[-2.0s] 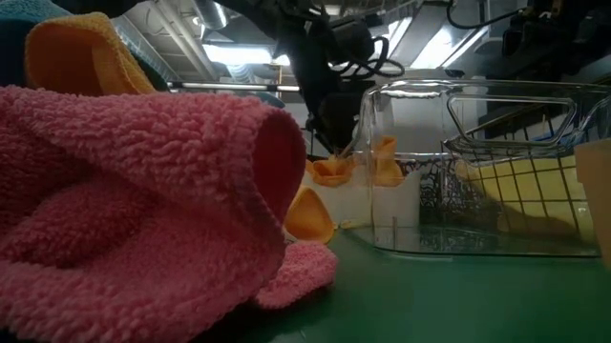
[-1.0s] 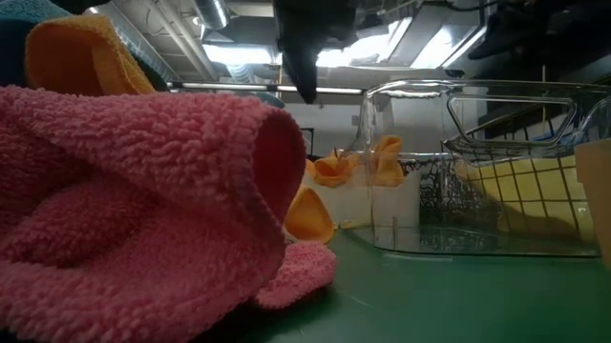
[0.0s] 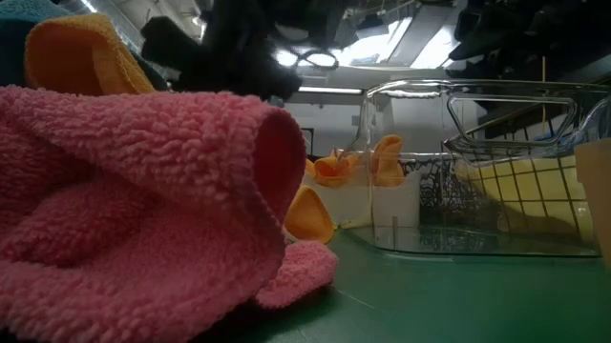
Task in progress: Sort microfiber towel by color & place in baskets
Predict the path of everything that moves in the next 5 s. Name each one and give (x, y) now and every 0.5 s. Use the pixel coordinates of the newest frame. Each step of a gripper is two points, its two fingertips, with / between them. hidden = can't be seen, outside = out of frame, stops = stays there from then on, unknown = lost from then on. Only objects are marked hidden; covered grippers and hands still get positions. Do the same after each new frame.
yellow microfiber towel: (291, 208) (291, 206) (296, 178) (321, 127) (343, 118) (361, 101) (440, 75) (559, 46) (558, 103) (556, 160) (544, 181)
robot's left gripper: (204, 153)/(187, 153) (192, 157)/(191, 157) (267, 91)/(267, 91) (355, 36)/(355, 36) outside outside (330, 19)/(332, 11) (309, 22)/(309, 16) (300, 3)/outside outside outside
robot's right gripper: (453, 56)/(447, 84) (450, 61)/(444, 88) (436, 25)/(426, 53) (396, 8)/(388, 30) (369, 25)/(365, 43) (377, 28)/(376, 30) outside outside (608, 59)/(607, 61) outside outside

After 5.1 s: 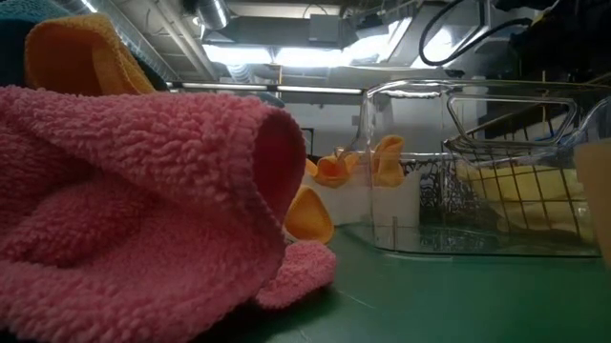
teal microfiber towel: (43, 57) (43, 57) (71, 54) (117, 47) (163, 41) (297, 49) (417, 78) (451, 125) (439, 156) (436, 168) (435, 171)
robot's left gripper: (177, 13)/outside (24, 37)/outside (71, 50)/(20, 10) (38, 70)/(36, 68) outside outside outside (403, 8)/(403, 8) (401, 83)/(404, 78) (360, 59)/(361, 47) (265, 124)/(257, 122)
robot's right gripper: outside outside outside outside outside (607, 109)/(600, 129) (601, 108)/(594, 128) stops

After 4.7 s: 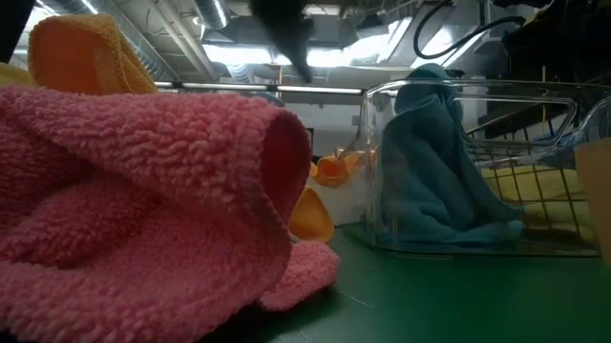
orange microfiber towel: hidden hidden hidden hidden hidden hidden (307, 118) (327, 79) (365, 62) (365, 71) (365, 93)
robot's left gripper: (304, 84)/(299, 76) (247, 145)/(237, 144) (220, 166)/(207, 168) (219, 166)/(202, 166) (242, 164)/(228, 166) (239, 165)/(238, 165) (322, 65)/(322, 65) outside outside outside outside
robot's right gripper: (601, 108)/(594, 128) (600, 108)/(593, 128) (600, 108)/(593, 128) (597, 107)/(590, 127) (589, 104)/(583, 125) (589, 104)/(582, 125) (553, 88)/(545, 112) (523, 86)/(515, 108) stops

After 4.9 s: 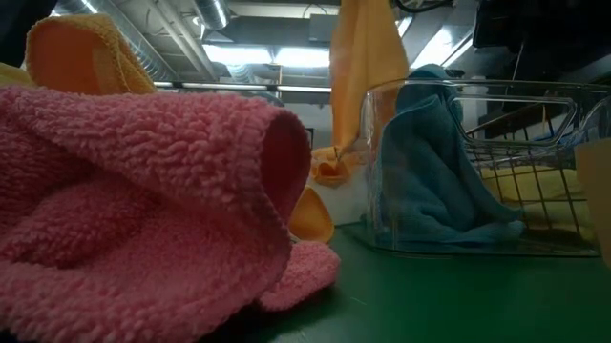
teal microfiber towel: (435, 171) (435, 171) (435, 171) (435, 171) (435, 171) (435, 171) (435, 171) (435, 171) (435, 171) (427, 171) (414, 171)
orange microfiber towel: (366, 88) (361, 116) (358, 134) (357, 136) (357, 137) (357, 137) (357, 138) (354, 141) (350, 155) (345, 165) (342, 167)
clear plastic bin: (487, 168) (487, 168) (487, 168) (487, 168) (487, 168) (487, 168) (487, 168) (487, 168) (487, 168) (477, 167) (464, 167)
robot's left gripper: outside (350, 85)/(350, 85) (329, 161)/(329, 161) (330, 162)/(331, 164) (336, 121)/(341, 121) (375, 54)/(380, 45) (380, 111)/(381, 107) (377, 126)/(381, 125) (366, 143)/(371, 143) (364, 186)/(368, 187) (364, 186)/(368, 186)

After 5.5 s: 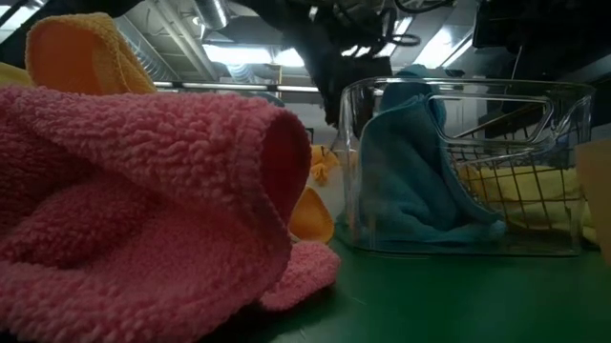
teal microfiber towel: (416, 171) (416, 171) (409, 172) (402, 173) (394, 173) stops
clear plastic bin: (466, 167) (466, 167) (456, 166) (447, 166) (437, 166) stops
robot's left gripper: (373, 148)/(377, 146) (343, 128)/(347, 129) (327, 161)/(330, 162) (342, 177)/(346, 180) (342, 187)/(345, 189) (347, 150)/(350, 151) (388, 108)/(393, 105) (419, 92)/(426, 89) (418, 119)/(425, 118) (416, 134)/(423, 133) (412, 146)/(418, 147)

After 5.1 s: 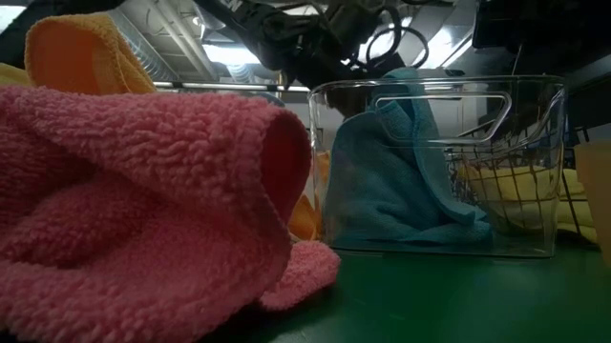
pink microfiber towel: hidden hidden hidden hidden hidden hidden hidden hidden hidden (324, 124) (397, 63)
robot's left gripper: (413, 144)/(417, 145) (374, 130)/(374, 130) (342, 180)/(342, 180) (352, 158)/(356, 161) (340, 122)/(343, 123) (285, 140)/(284, 138) (251, 184)/(247, 185) (242, 205)/(239, 207) (263, 156)/(263, 156) (334, 60)/(334, 60) outside
robot's right gripper: (517, 90)/(509, 110) (517, 90)/(509, 110) (517, 90)/(509, 110) (517, 90)/(509, 110) (517, 90)/(509, 110) (518, 90)/(509, 110) (518, 90)/(509, 110) (518, 90)/(509, 110) (505, 80)/(495, 101) (446, 13)/(433, 38) outside/(406, 6)

